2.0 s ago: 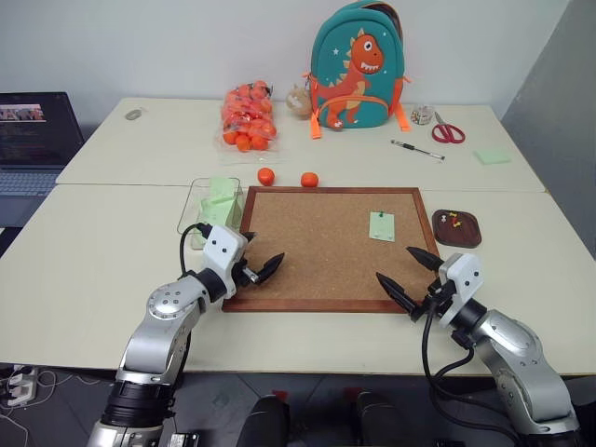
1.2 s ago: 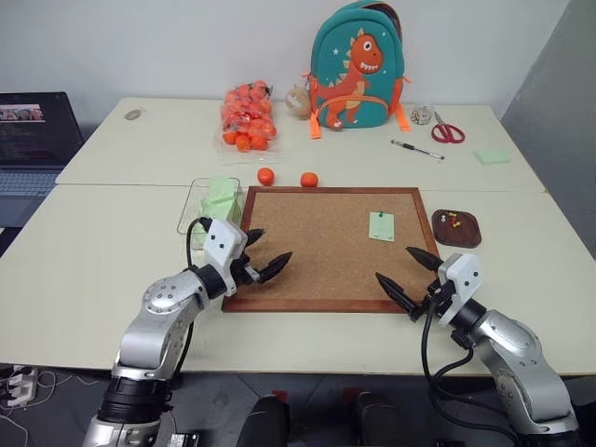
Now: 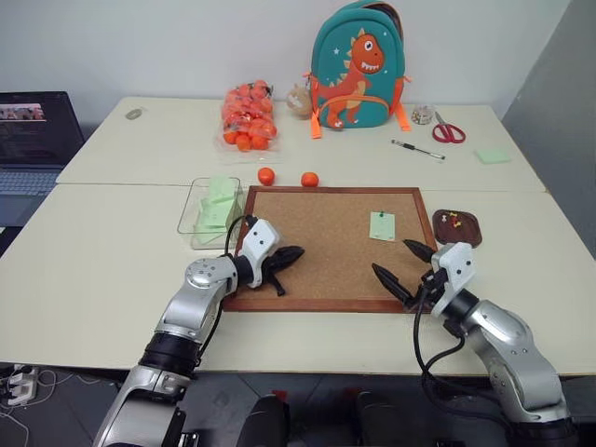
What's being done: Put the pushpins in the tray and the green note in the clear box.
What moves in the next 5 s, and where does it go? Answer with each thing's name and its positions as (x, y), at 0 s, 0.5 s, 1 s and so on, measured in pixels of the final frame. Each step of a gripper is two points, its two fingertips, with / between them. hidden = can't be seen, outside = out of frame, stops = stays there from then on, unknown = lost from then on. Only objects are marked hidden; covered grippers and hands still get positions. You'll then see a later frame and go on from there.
green pushpin: (381, 214) hidden (384, 214) (383, 214) (383, 211) (381, 189) (457, 209) (465, 226) stops
right gripper: (372, 264)/(403, 240) (367, 215)/(399, 204) (370, 210)/(396, 204) (377, 212)/(388, 211) (380, 209)/(385, 209) (378, 186)/(383, 185) (454, 206)/(459, 205) (462, 226)/(467, 224) (457, 232)/(471, 223) (424, 238)/(446, 224) (387, 244)/(411, 228)

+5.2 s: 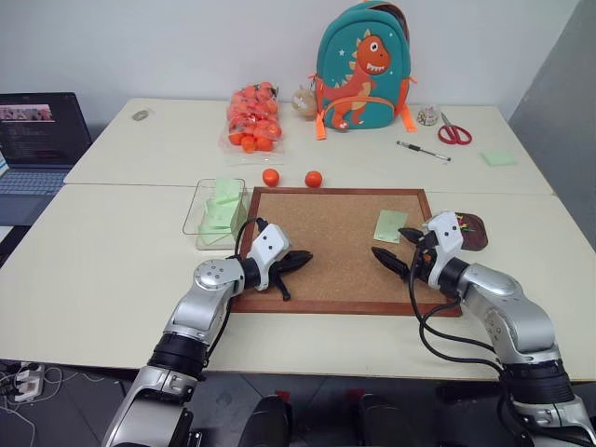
white pushpin: (394, 237) (394, 237) (394, 237) hidden (394, 237) (394, 237) (393, 238) (394, 234) (414, 226) (440, 225) hidden
right gripper: (372, 247)/(398, 229) (376, 242)/(395, 230) (386, 239)/(394, 233) (388, 233)/(391, 231) (391, 235)/(398, 230) (391, 238)/(399, 232) (390, 239)/(396, 235) (392, 234)/(395, 231) (412, 226)/(415, 223) (429, 228)/(435, 224) (408, 235)/(421, 226)

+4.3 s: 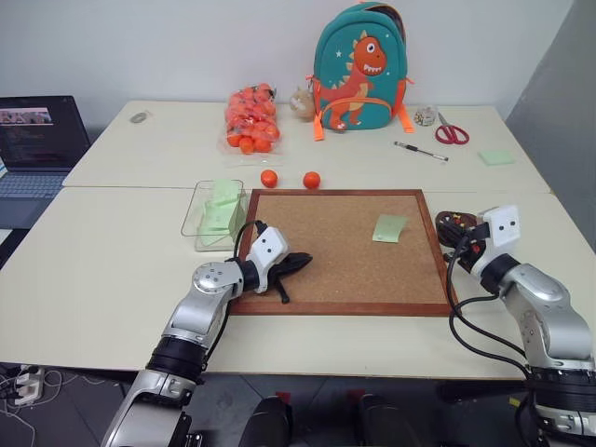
green paper note: (389, 228) (389, 228) (389, 228) (388, 228) (389, 228) (390, 227) (388, 226) (377, 224) stops
white pushpin: (440, 225) hidden hidden (465, 241) (465, 241) (466, 241) (466, 241) (464, 240) (463, 239) hidden (464, 239)
white pushpin: (379, 236) (379, 236) (378, 236) (378, 236) (378, 236) (379, 236) (379, 236) (380, 233) (393, 230) (444, 228) (463, 229)
left gripper: (309, 254)/(312, 258) (309, 254)/(312, 258) (309, 254)/(312, 258) (309, 254)/(312, 258) (310, 254)/(313, 258) (311, 254)/(313, 258) (310, 252)/(313, 256) (306, 242)/(309, 245) (306, 228)/(313, 235) (315, 220)/(329, 244) (322, 223)/(336, 249)
right gripper: (437, 225)/(441, 223) (416, 232)/(427, 225) (395, 239)/(413, 228) (370, 240)/(393, 225) (372, 239)/(388, 229) (375, 238)/(384, 233) (377, 236)/(381, 234) (378, 233)/(382, 231) (391, 230)/(394, 228) (441, 228)/(445, 226) (458, 227)/(467, 225)

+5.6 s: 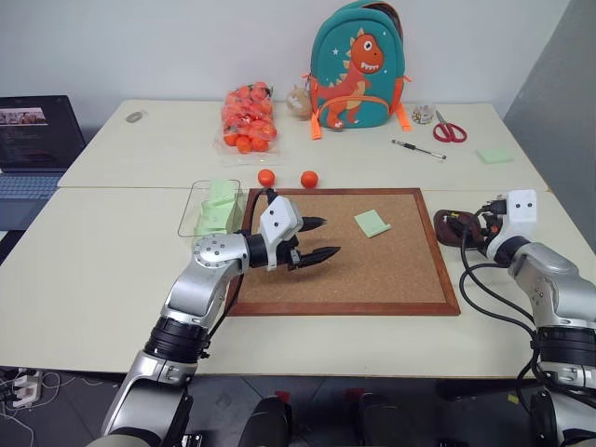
green paper note: (372, 223) (373, 223) (375, 223) (374, 223) (374, 223) (355, 195) (299, 173) (207, 182) (214, 201) (215, 207) (215, 209)
left gripper: (327, 221)/(341, 248) (332, 217)/(346, 244) (347, 216)/(360, 243) (367, 221)/(379, 244) (374, 228)/(380, 235) (356, 199)/(359, 203) (301, 174)/(305, 176) (210, 183)/(214, 184) (211, 197)/(224, 197) (202, 200)/(237, 202) (202, 201)/(240, 203)
right gripper: (445, 218)/(478, 214) (445, 229)/(479, 217) (431, 244)/(459, 231) (413, 270)/(440, 248) (406, 272)/(433, 247) (398, 270)/(424, 244) (377, 264)/(401, 234) (346, 251)/(363, 215) (333, 245)/(348, 208) stops

